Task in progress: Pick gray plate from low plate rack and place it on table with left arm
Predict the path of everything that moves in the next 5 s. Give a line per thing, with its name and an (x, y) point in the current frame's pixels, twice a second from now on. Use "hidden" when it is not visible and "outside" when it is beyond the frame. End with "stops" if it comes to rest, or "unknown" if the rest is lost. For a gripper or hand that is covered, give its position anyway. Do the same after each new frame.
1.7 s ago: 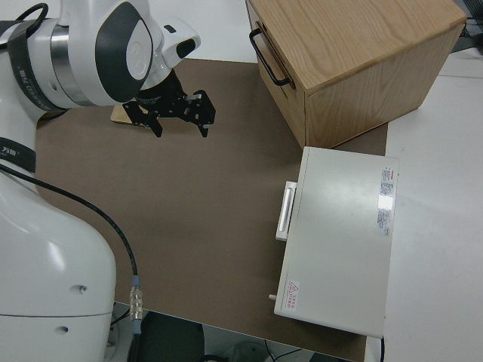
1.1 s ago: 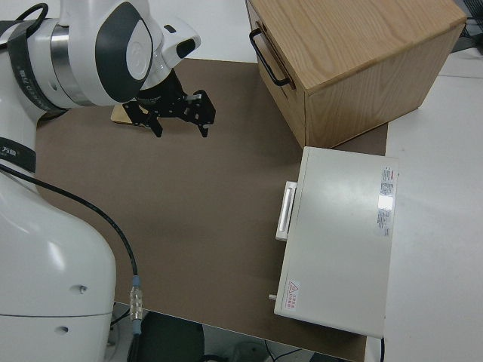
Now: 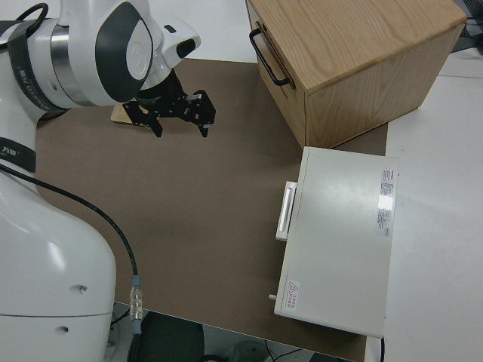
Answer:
gray plate: hidden hidden hidden hidden hidden (16, 178) (22, 183) (29, 188) (31, 190) stops

